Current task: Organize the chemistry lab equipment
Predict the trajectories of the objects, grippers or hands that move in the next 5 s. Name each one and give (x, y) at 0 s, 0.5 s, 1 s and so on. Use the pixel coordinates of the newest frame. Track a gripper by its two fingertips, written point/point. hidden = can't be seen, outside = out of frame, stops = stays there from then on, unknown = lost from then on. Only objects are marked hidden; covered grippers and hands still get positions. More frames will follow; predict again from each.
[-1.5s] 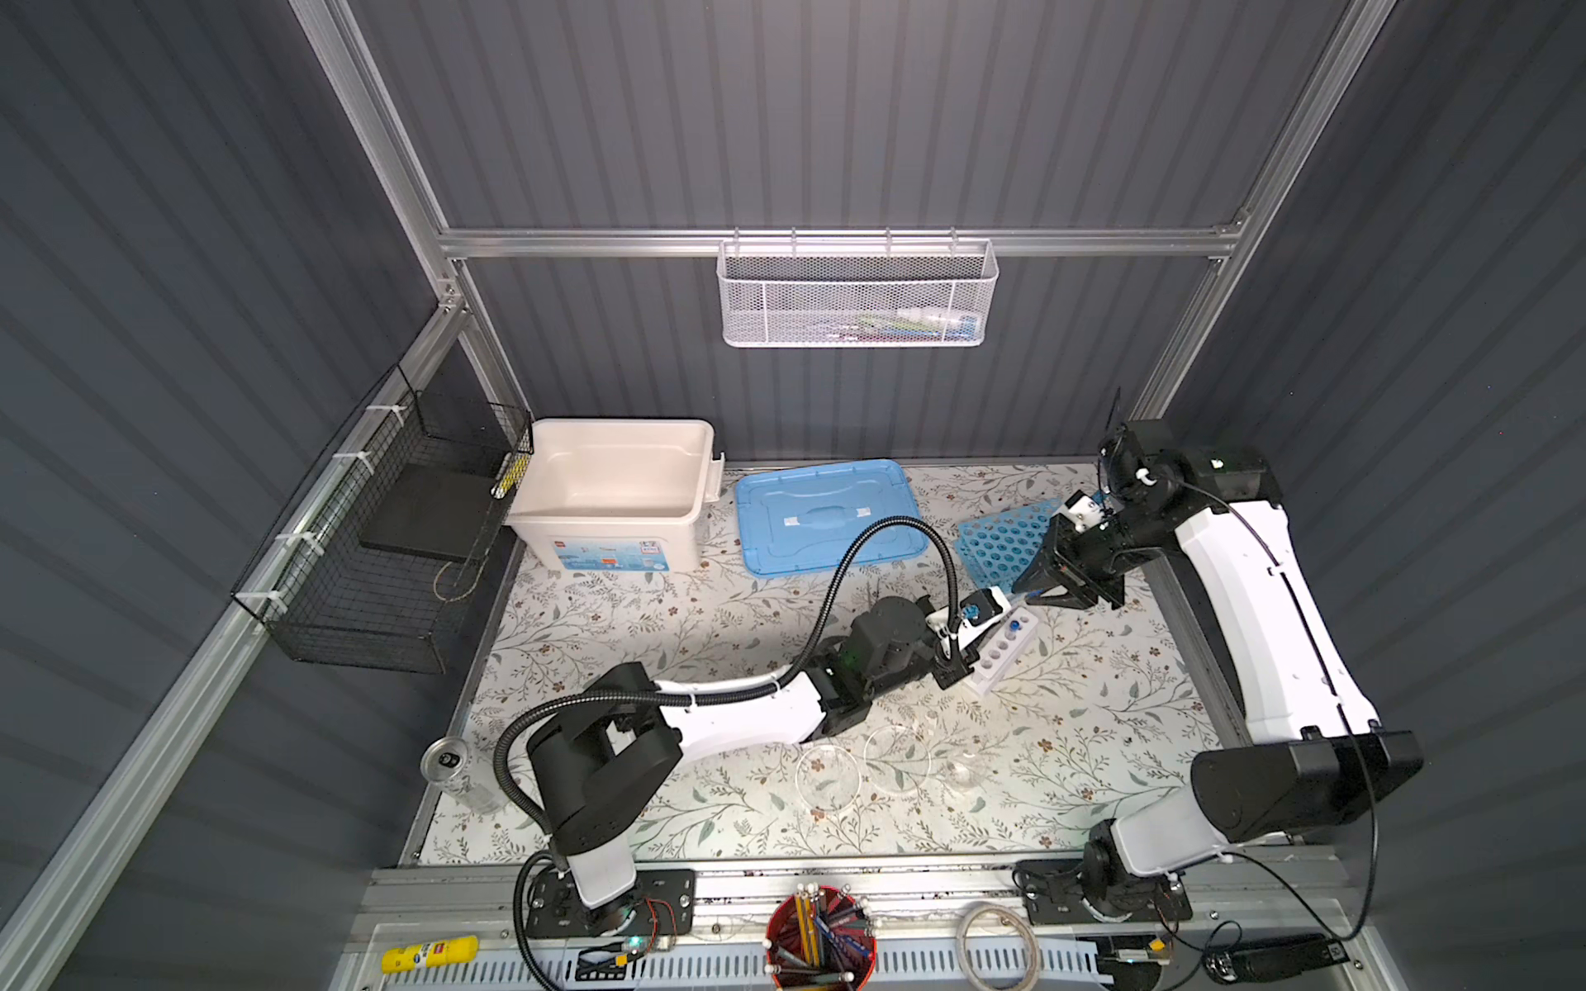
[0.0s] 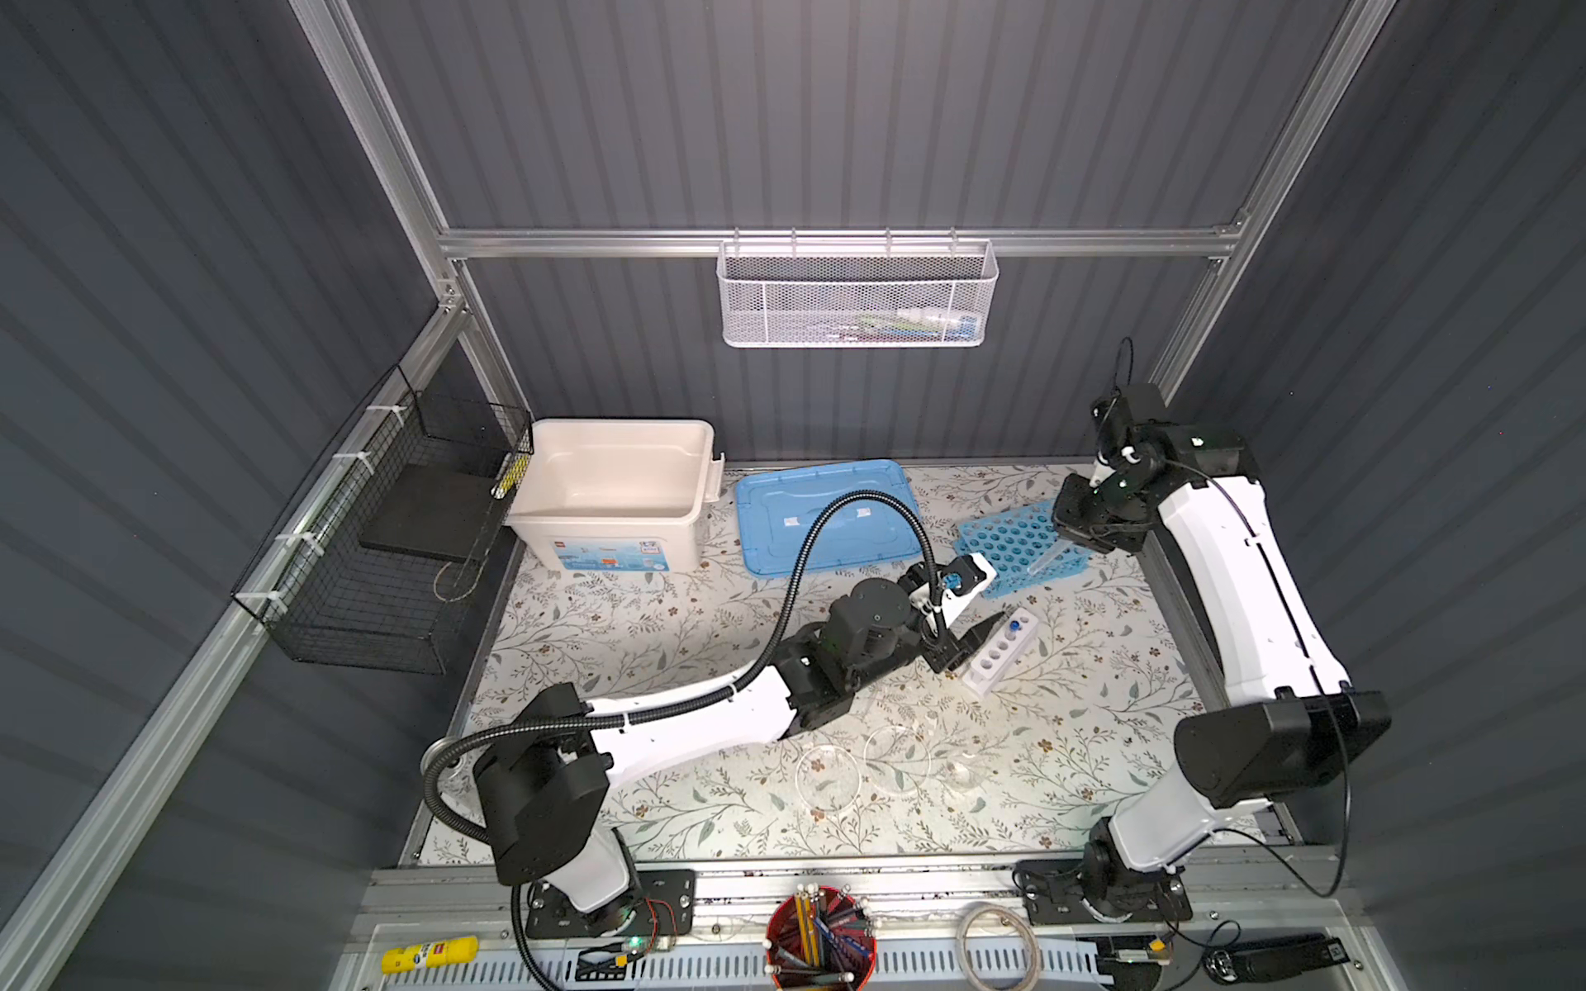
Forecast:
robot's left gripper: (966, 571)/(1001, 614) (922, 569)/(964, 610) (905, 569)/(950, 607) (904, 569)/(949, 607) (900, 571)/(945, 608) stops
robot's right gripper: (1061, 535)/(1072, 539) (1049, 501)/(1059, 505) (1043, 498)/(1053, 502) (1041, 507)/(1051, 511) (1041, 511)/(1050, 514) (1037, 511)/(1046, 514) (1033, 517)/(1043, 520) (1027, 531)/(1037, 534) stops

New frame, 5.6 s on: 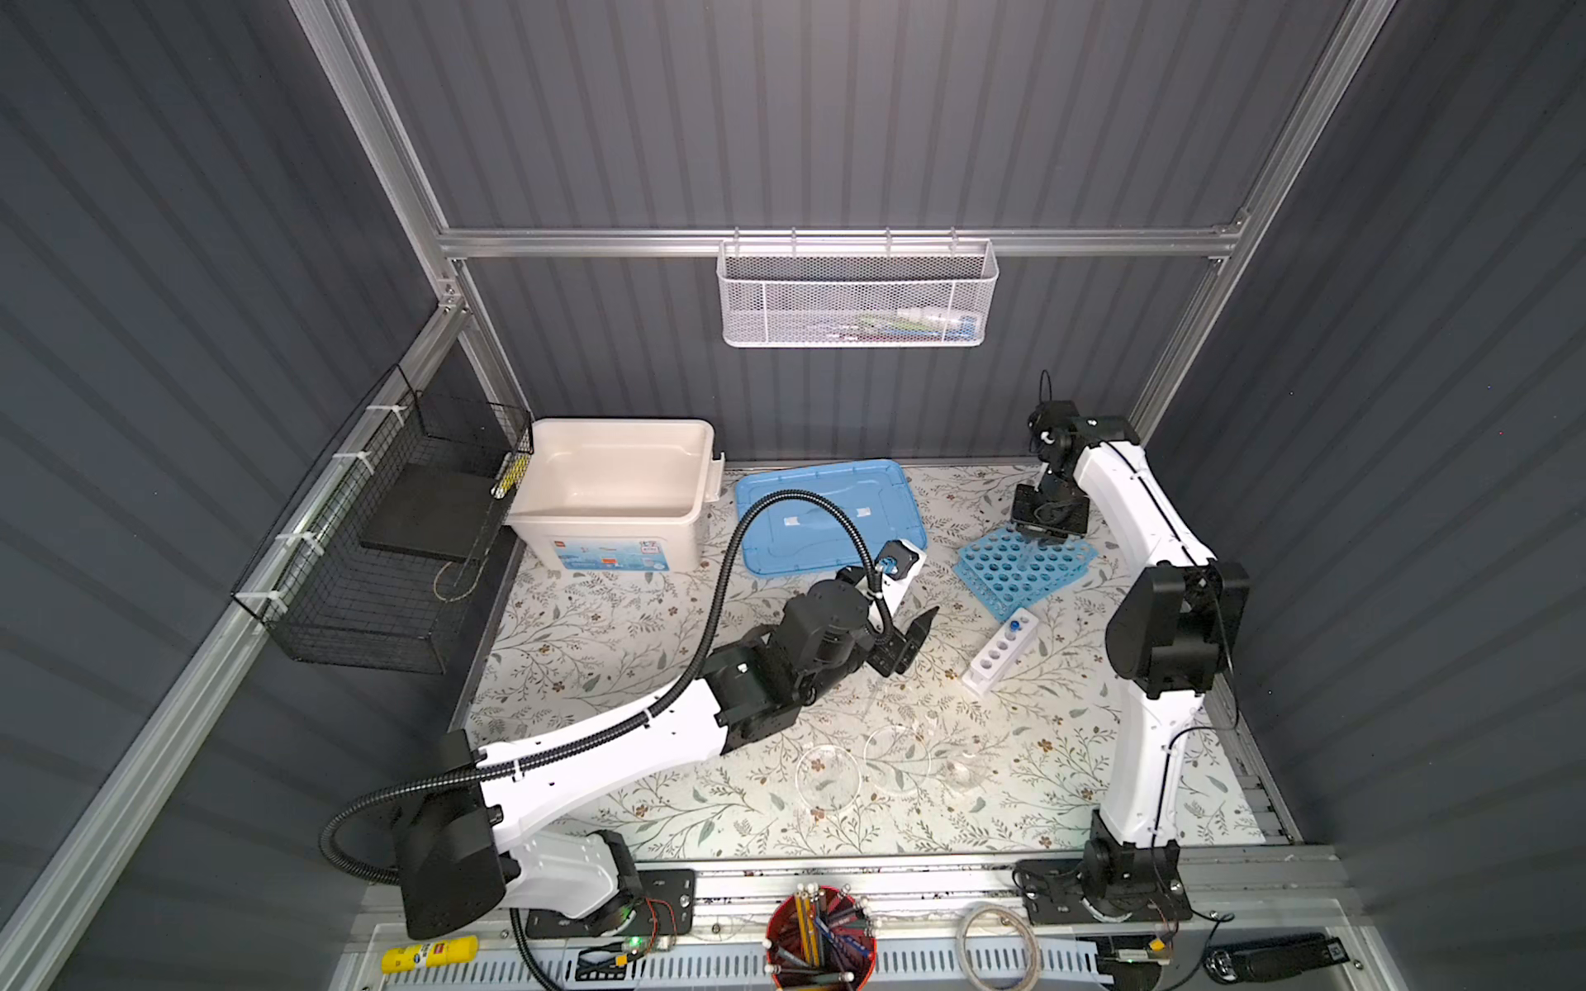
white plastic bin: (615, 493) (615, 493) (615, 493) (615, 493) (615, 493) (615, 493) (612, 493) (612, 513) (615, 530) (619, 548) (622, 565)
robot's left gripper: (888, 573)/(934, 608) (888, 573)/(933, 608) (847, 563)/(896, 594) (789, 567)/(842, 591) (716, 514)/(771, 519) (656, 500)/(702, 498) (682, 516)/(714, 516) (677, 552)/(698, 552) (675, 608)/(697, 607) (662, 610)/(703, 603) (695, 557)/(727, 550)
robot's right gripper: (1026, 542)/(1038, 544) (1013, 543)/(1045, 550) (1024, 510)/(1069, 522) (1029, 521)/(1081, 534) (969, 566)/(1016, 573) (946, 597)/(992, 606) (942, 591)/(987, 598) (933, 570)/(977, 576) (916, 544)/(958, 550) (902, 548)/(943, 553) (944, 560)/(985, 569)

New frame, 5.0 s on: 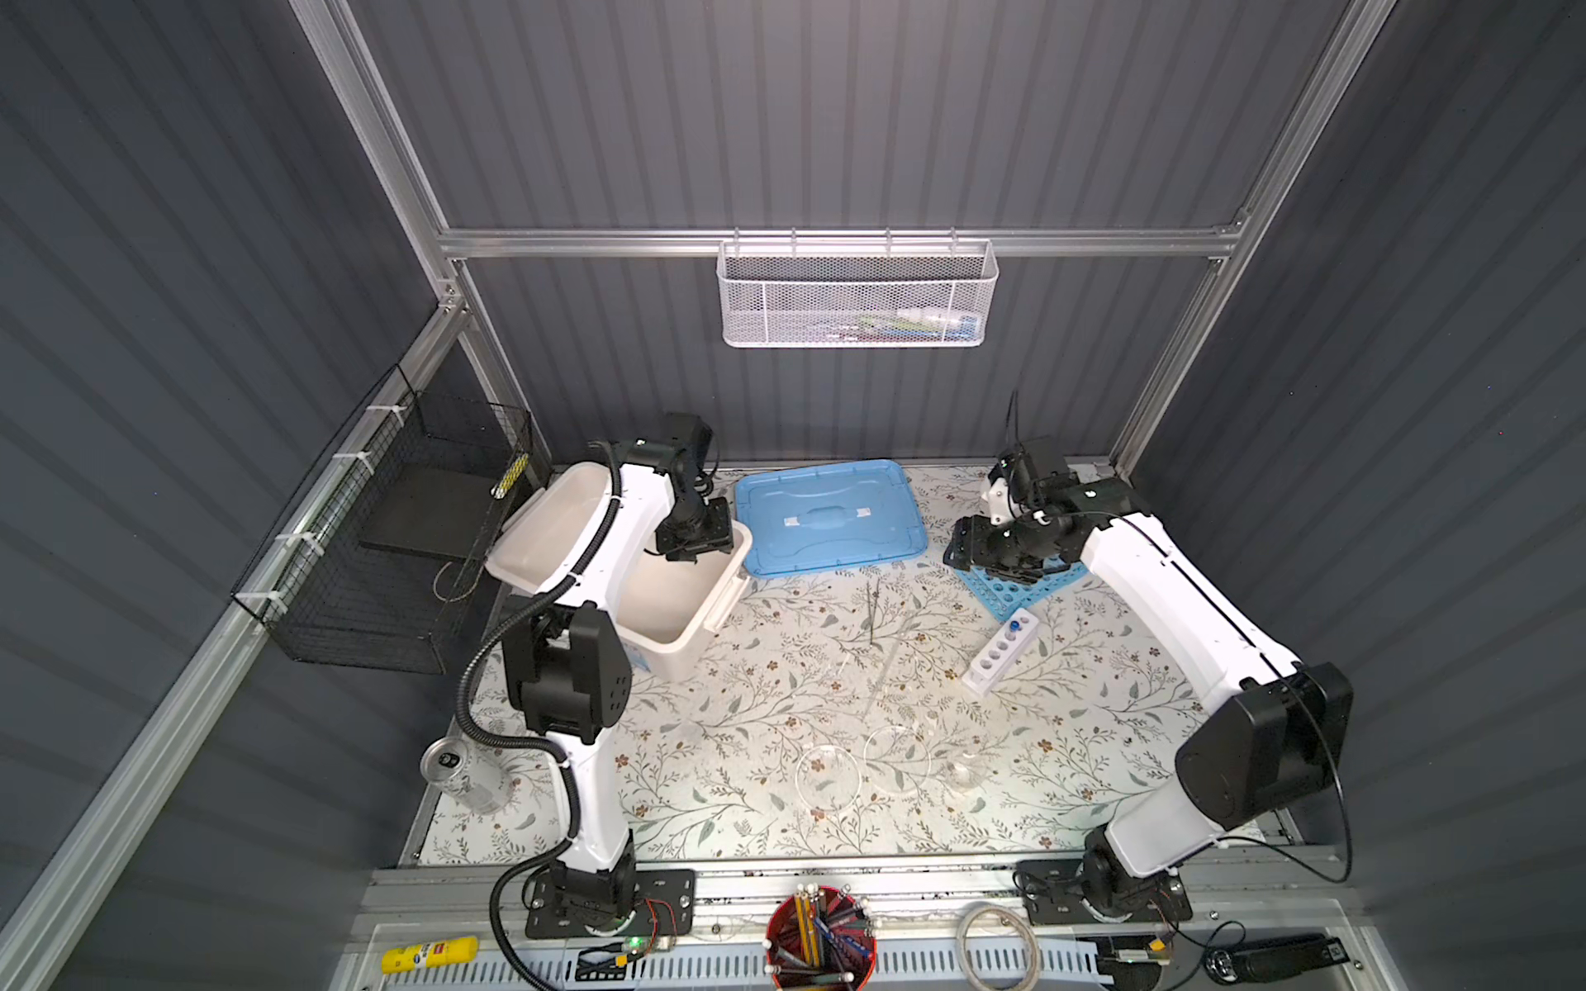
white plastic bin: (622, 565) (639, 577) (679, 597) (704, 619) stops
robot's left gripper: (695, 557)/(727, 550) (712, 578)/(742, 575) (719, 636)/(750, 633) (719, 695)/(749, 692) (705, 692)/(745, 687) (704, 644)/(746, 639) (708, 611)/(751, 607) (708, 616)/(750, 612) (721, 612)/(763, 609) (800, 581)/(832, 576) (821, 569)/(847, 565)
robot's right gripper: (944, 560)/(985, 569) (950, 565)/(990, 574) (928, 589)/(965, 595) (907, 614)/(939, 617) (903, 625)/(930, 628) (895, 621)/(918, 624) (901, 622)/(917, 624) (907, 622)/(913, 623) (922, 589)/(927, 590) (896, 521)/(902, 522) (844, 513)/(849, 514)

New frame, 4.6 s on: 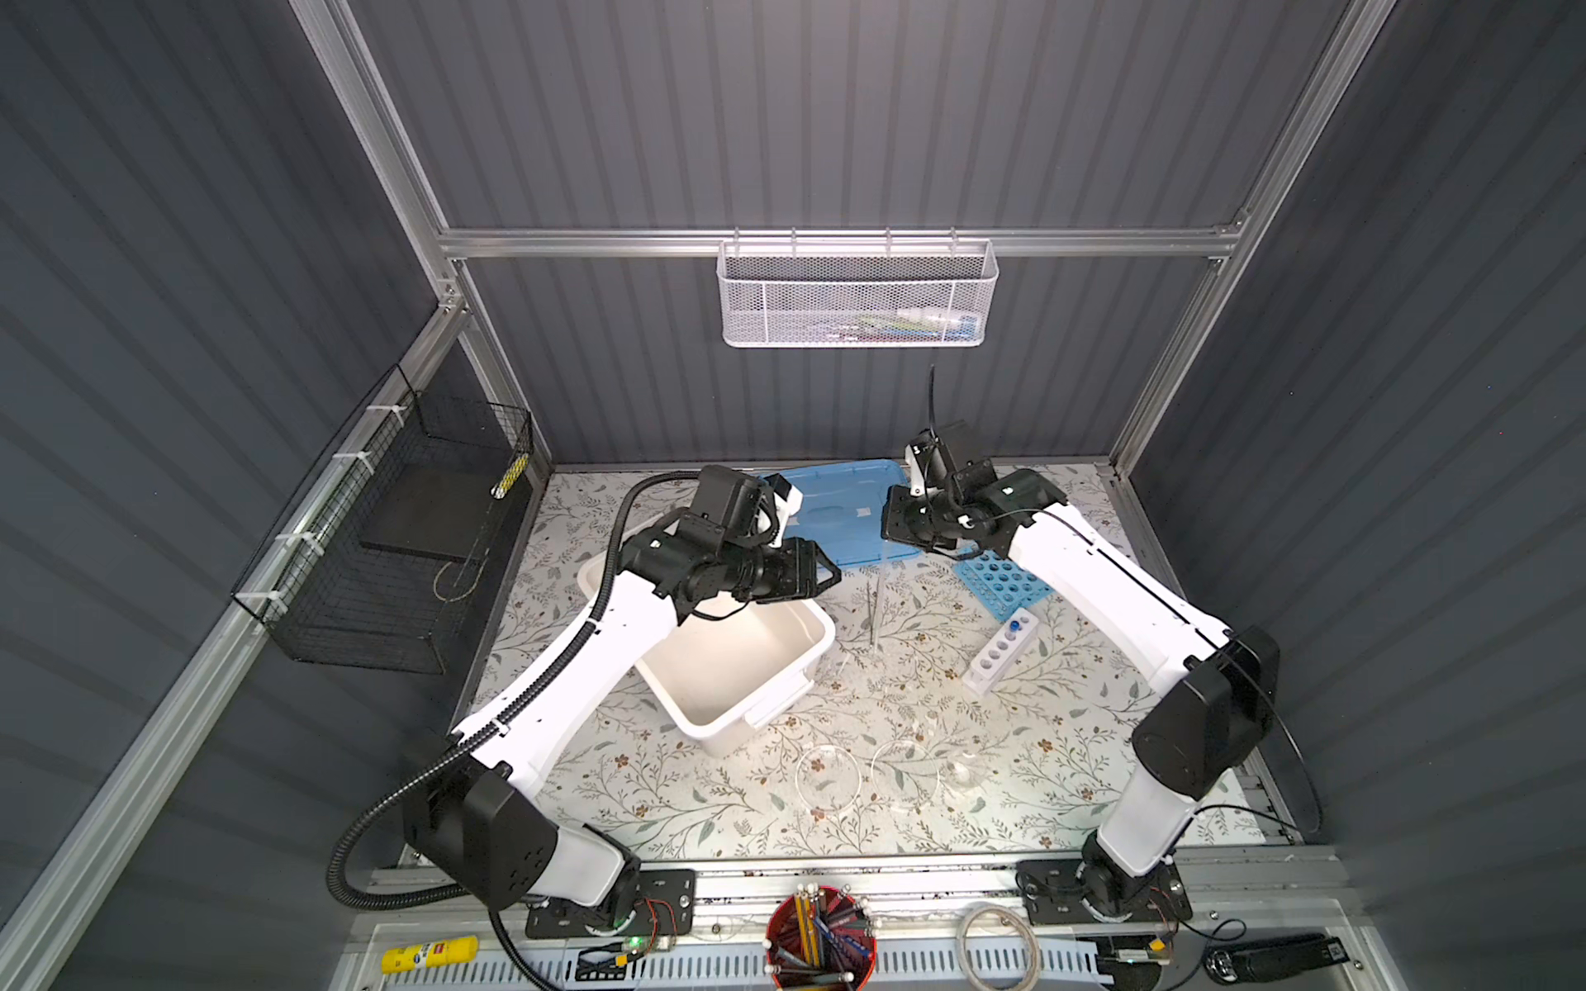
robot's left gripper: (809, 580)/(838, 575) (822, 569)/(846, 565) (825, 575)/(840, 571) (831, 576)/(834, 575) (810, 576)/(811, 576) (730, 570)/(732, 569) (723, 583)/(725, 581) (740, 596)/(743, 594) (746, 599)/(752, 594) (740, 610)/(758, 594) (717, 586)/(743, 561)
robot's right gripper: (883, 523)/(889, 524) (837, 512)/(842, 514) (829, 511)/(834, 513) (819, 519)/(825, 521) (820, 501)/(852, 509) (906, 496)/(939, 510) (928, 528)/(961, 541) (936, 564)/(969, 576) (935, 568)/(967, 580) (931, 577)/(964, 590) (895, 601)/(925, 607)

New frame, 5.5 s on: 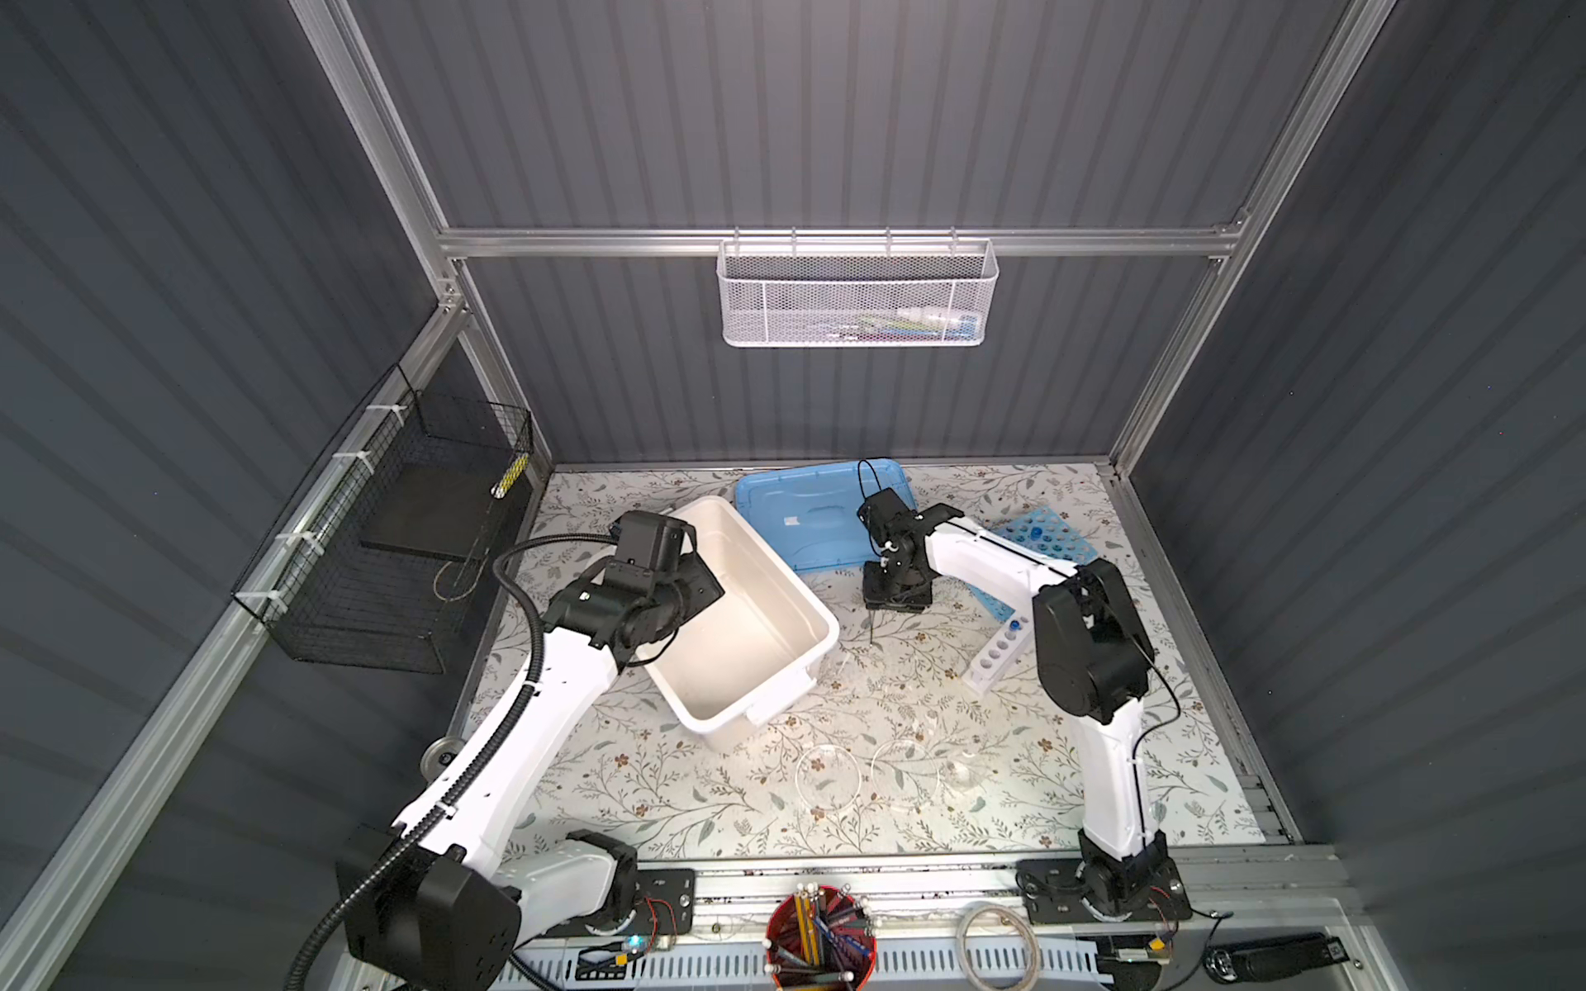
metal tweezers: (872, 609) (872, 609) (874, 610) (879, 612) (883, 607) (889, 569) (848, 530) (815, 560) (782, 591) (753, 617) (760, 624)
robot's left gripper: (680, 603)/(714, 579) (678, 614)/(714, 592) (677, 617)/(714, 596) (670, 617)/(709, 596) (638, 618)/(682, 597) (611, 616)/(658, 594) (589, 611)/(636, 589) (593, 603)/(639, 582) (587, 608)/(632, 587) (603, 620)/(647, 600) (610, 599)/(653, 580)
robot's right gripper: (870, 607)/(896, 609) (860, 614)/(885, 615) (864, 613)/(884, 614) (873, 610)/(882, 611) (875, 607)/(877, 607) (886, 560)/(889, 560) (839, 512)/(841, 512) (745, 543)/(747, 542) (725, 583)/(727, 582) (738, 604)/(740, 603) (745, 612)/(747, 611)

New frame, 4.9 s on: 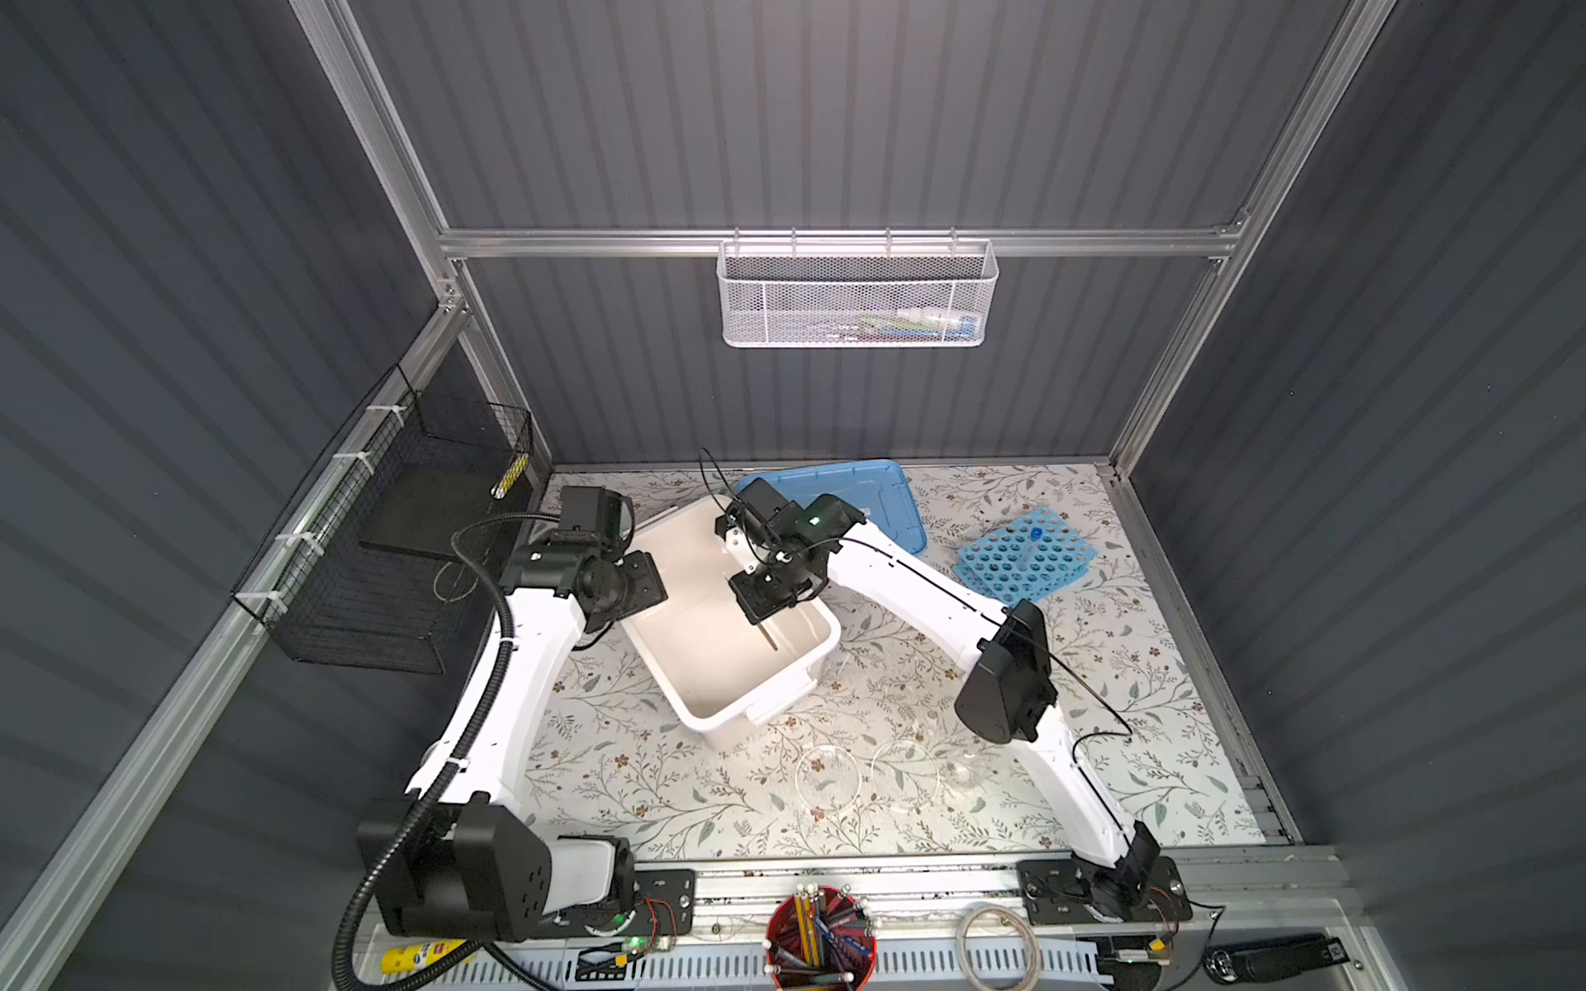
white plastic bin: (714, 619) (714, 619) (726, 614) (753, 607) stops
metal tweezers: (761, 624) (758, 624) (771, 632) (803, 614) (793, 606) (783, 608) (788, 613) (783, 607) stops
robot's left gripper: (613, 607)/(656, 588) (602, 597)/(647, 579) (601, 587)/(646, 572) (614, 587)/(656, 572) (619, 575)/(660, 560) (619, 575)/(659, 561) (614, 575)/(655, 561) (615, 563)/(655, 550) stops
robot's right gripper: (745, 611)/(747, 610) (741, 613)/(743, 612) (758, 621)/(760, 620) (792, 605)/(794, 603) (780, 590)/(782, 589) (766, 599)/(767, 598) (775, 612)/(776, 611) (778, 605)/(779, 603) (771, 604)/(774, 597) (767, 607)/(775, 590) (767, 562)/(780, 541)

